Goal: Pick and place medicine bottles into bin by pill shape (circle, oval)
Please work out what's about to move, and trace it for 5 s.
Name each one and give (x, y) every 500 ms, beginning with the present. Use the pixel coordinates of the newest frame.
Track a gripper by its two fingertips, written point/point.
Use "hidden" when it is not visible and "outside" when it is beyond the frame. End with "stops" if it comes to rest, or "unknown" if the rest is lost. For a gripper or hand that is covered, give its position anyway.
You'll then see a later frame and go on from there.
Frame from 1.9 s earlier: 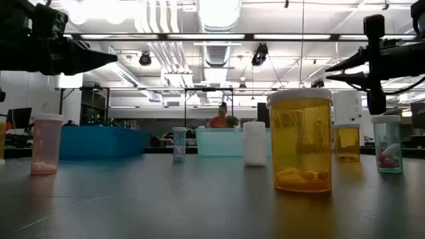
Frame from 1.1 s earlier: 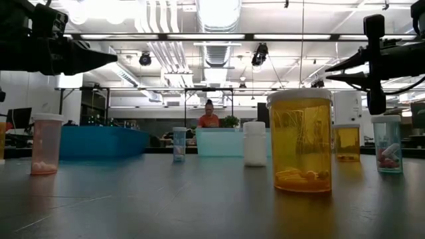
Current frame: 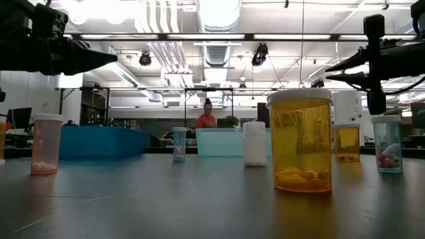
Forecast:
left gripper: (117, 59)/(117, 56) (117, 59)/(117, 56) (110, 28)/(109, 25) (105, 12)/(104, 8) (107, 18)/(106, 14) (107, 20)/(106, 17) (104, 15)/(103, 11) (100, 9)/(100, 5) (104, 15)/(103, 11) stops
right gripper: (325, 78)/(325, 70) (325, 72)/(325, 65) (326, 53)/(326, 48) (327, 48)/(327, 42) (326, 35)/(325, 29) (307, 27)/(306, 22) (276, 31)/(275, 25) (246, 35)/(244, 29) (244, 46)/(240, 42) (256, 65)/(256, 61) (254, 86)/(255, 83)

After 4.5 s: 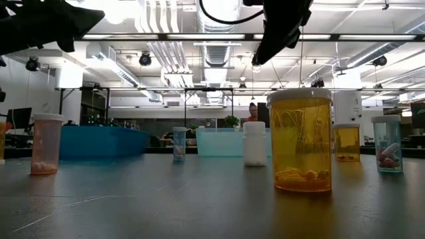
white pill bottle: (254, 144) (254, 144) (254, 144) (254, 144) (254, 144) (254, 144) (238, 121) (232, 120) (227, 119) (222, 119) (220, 128)
right gripper: (256, 65)/(256, 61) (254, 86)/(255, 83) (252, 107)/(254, 105) (253, 134)/(256, 134) (252, 136)/(255, 137) (252, 135)/(252, 136) (236, 115)/(236, 114) (232, 114)/(229, 114) (228, 113)/(223, 113) (225, 115)/(217, 115) (224, 124)/(216, 124)

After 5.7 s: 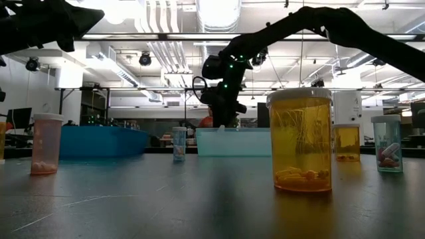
white pill bottle: (220, 135) hidden hidden hidden hidden hidden hidden (197, 68) hidden hidden hidden
right gripper: (224, 131)/(216, 131) (226, 130)/(214, 130) (216, 102)/(209, 99) (225, 111)/(213, 110) (230, 127)/(217, 128) (230, 137)/(216, 137) (222, 117)/(210, 117) (205, 62)/(194, 62) outside outside outside

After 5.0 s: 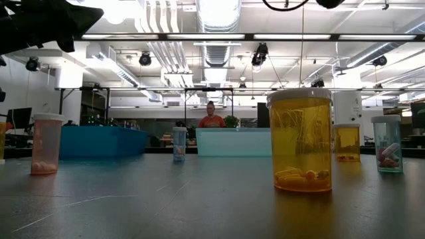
white pill bottle: hidden (212, 27) (224, 108) (216, 131) (216, 135) hidden hidden hidden hidden hidden hidden
left gripper: (104, 13)/(102, 9) (104, 13)/(102, 9) (104, 13)/(102, 9) (104, 13)/(102, 9) (104, 13)/(102, 9) (104, 14)/(102, 10) (104, 15)/(103, 11) (107, 15)/(105, 11) (115, 16)/(114, 12) (149, 38)/(149, 35) (169, 62)/(171, 59)
right gripper: outside (221, 27)/(212, 22) (230, 108)/(219, 107) (221, 130)/(209, 130) (223, 133)/(211, 133) (223, 124)/(211, 124) (220, 96)/(212, 96) (232, 75)/(227, 71) (258, 66)/(255, 63) (271, 33)/(269, 30) (276, 21)/(276, 17)

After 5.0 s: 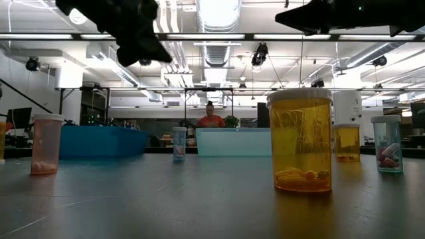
small blue pill bottle: (179, 144) (179, 144) (179, 144) (179, 144) (179, 142) (175, 127) (158, 90) hidden hidden hidden hidden
left gripper: (169, 62)/(171, 59) (174, 92)/(177, 90) (178, 123)/(181, 120) (181, 137)/(183, 136) (181, 135)/(183, 134) (176, 120)/(178, 119) (154, 89)/(157, 87) (137, 106)/(141, 105) (119, 124)/(125, 124) (114, 134)/(121, 134) (114, 135)/(124, 135)
right gripper: (276, 21)/(276, 17) (279, 26)/(278, 22) (280, 30)/(279, 26) stops

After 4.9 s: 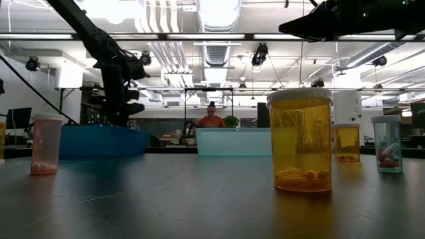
left gripper: (115, 135)/(123, 135) (112, 135)/(129, 135) (118, 117)/(128, 118) (136, 83)/(143, 81) (155, 52)/(159, 48) (163, 38)/(165, 34) (164, 33)/(166, 28) (163, 18)/(165, 13) (155, 4)/(156, 1) stops
right gripper: (280, 31)/(279, 27) (280, 31)/(279, 27) (280, 31)/(279, 27) (279, 31)/(279, 27) (280, 35)/(280, 30) (284, 41)/(286, 33) (335, 45)/(339, 40) (407, 48)/(415, 46) (405, 82)/(416, 81) (384, 118)/(393, 113) (383, 130)/(379, 128)

